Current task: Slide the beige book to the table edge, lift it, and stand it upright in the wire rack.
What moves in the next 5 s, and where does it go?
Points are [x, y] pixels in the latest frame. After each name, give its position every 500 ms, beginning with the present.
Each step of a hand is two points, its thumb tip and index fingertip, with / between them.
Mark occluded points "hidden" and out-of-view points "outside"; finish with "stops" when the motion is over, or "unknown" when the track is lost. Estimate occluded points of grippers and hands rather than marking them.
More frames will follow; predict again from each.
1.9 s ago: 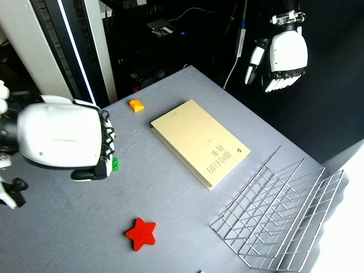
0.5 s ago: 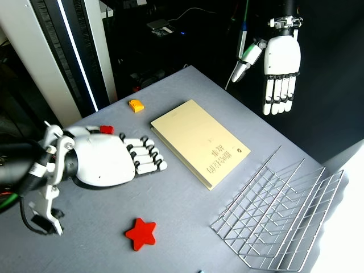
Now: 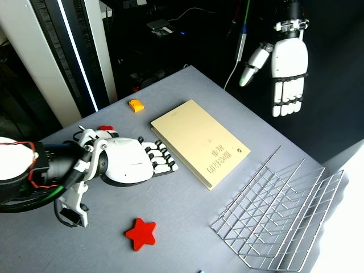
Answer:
beige book: [200, 143] [200, 143] [200, 143] [205, 140] [210, 137] [216, 132] [221, 128] [225, 126] [229, 123] [232, 121] [234, 119]
left robot hand: [121, 138]/[161, 145] [127, 144]/[164, 152] [136, 146]/[171, 152] [150, 145]/[178, 147] [159, 143]/[185, 145] [169, 136]/[192, 138] [177, 131]/[198, 134] [184, 129]/[204, 132] [190, 126]/[209, 129] [194, 123]/[214, 127] [197, 122]/[216, 126]
right robot hand: [242, 85]/[275, 115] [246, 87]/[279, 118] [252, 87]/[285, 116] [247, 89]/[278, 120] [250, 96]/[279, 124] [270, 100]/[295, 121] [278, 97]/[298, 116] [275, 91]/[292, 111] [276, 86]/[289, 106] [282, 82]/[288, 101] [287, 82]/[288, 100]

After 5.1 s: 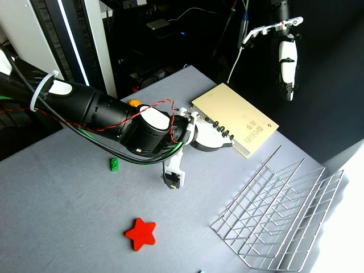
beige book: [234, 119] [234, 119] [236, 118] [239, 115] [241, 114] [242, 112] [242, 112] stops
left robot hand: [197, 122]/[217, 126] [199, 124]/[219, 128] [201, 122]/[220, 126] [205, 118]/[223, 122] [206, 115]/[224, 119] [207, 114]/[225, 118] [208, 113]/[226, 117] [208, 113]/[226, 117] [210, 111]/[227, 116] [211, 110]/[228, 115] [204, 116]/[225, 122]
right robot hand: [287, 82]/[288, 100] [284, 86]/[285, 103] [284, 88]/[284, 104] [282, 90]/[282, 106] [283, 89]/[282, 105] [283, 89]/[283, 104] [284, 89]/[283, 104] [282, 90]/[282, 105] [280, 91]/[280, 106] [278, 92]/[278, 107] [277, 93]/[277, 107]

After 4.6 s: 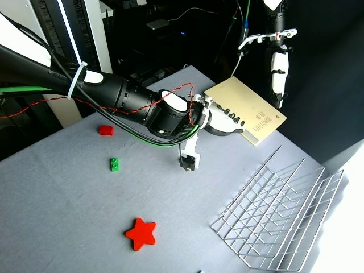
left robot hand: [211, 109]/[228, 114] [203, 118]/[224, 124] [187, 125]/[214, 132] [142, 125]/[179, 135] [114, 100]/[156, 108] [111, 95]/[153, 103] stops
right robot hand: [278, 93]/[278, 107] [277, 93]/[277, 107] [276, 94]/[275, 108] [274, 98]/[274, 111] [266, 100]/[270, 110] [251, 102]/[265, 111] [242, 106]/[259, 112] [242, 106]/[257, 113] [244, 106]/[256, 114] [249, 106]/[261, 115] [250, 106]/[262, 116]

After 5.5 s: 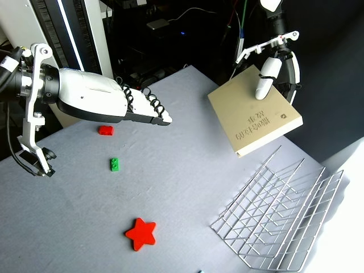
beige book: [254, 111] [283, 110] [313, 108] [326, 115] [329, 128] [331, 136] [332, 136] [335, 135] [340, 135] [341, 138] [350, 139]
right robot hand: [259, 98]/[274, 108] [291, 87]/[304, 101] [323, 77]/[335, 94] [338, 79]/[349, 96] [343, 91]/[352, 105] [345, 98]/[353, 110] [343, 99]/[353, 111] [345, 99]/[355, 110] [350, 99]/[358, 110] [346, 104]/[356, 114] [356, 101]/[362, 113]

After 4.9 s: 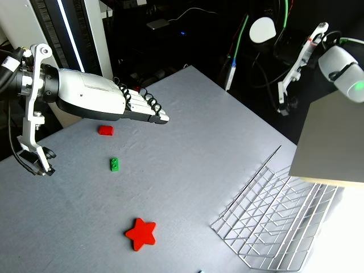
beige book: [351, 138] [345, 142] [338, 143] [349, 144] [331, 150] [323, 156] [322, 159] [325, 160] [321, 163] [318, 159] [312, 175]
right robot hand: [359, 100]/[363, 113] [344, 109]/[357, 117] [329, 113]/[346, 118] [348, 102]/[361, 113] [322, 114]/[341, 119] [312, 124]/[333, 125] [312, 130]/[332, 129] [315, 132]/[333, 131] [306, 135]/[327, 132] [298, 135]/[320, 129] [288, 147]/[316, 143]

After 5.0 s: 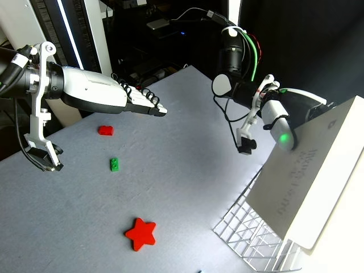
beige book: [312, 175] [307, 192] [307, 192] [307, 192] [307, 193] [295, 177] stops
wire rack: [282, 217] [282, 217] [284, 216] [287, 215] [289, 214] stops
left robot hand: [111, 89]/[150, 99] [111, 89]/[151, 99] [112, 89]/[151, 99] [112, 89]/[151, 99] [112, 89]/[151, 98] [112, 89]/[151, 98] [111, 89]/[151, 98] [111, 90]/[151, 100] [115, 93]/[154, 101] [121, 89]/[166, 107] [129, 85]/[177, 114]
right robot hand: [288, 147]/[316, 143] [288, 158]/[315, 155] [287, 161]/[316, 158] [286, 164]/[318, 160] [286, 167]/[320, 163] [301, 149]/[341, 171] [344, 121]/[363, 142] [363, 112]/[363, 128] [363, 91]/[363, 108] [361, 54]/[363, 63] [315, 59]/[359, 33]

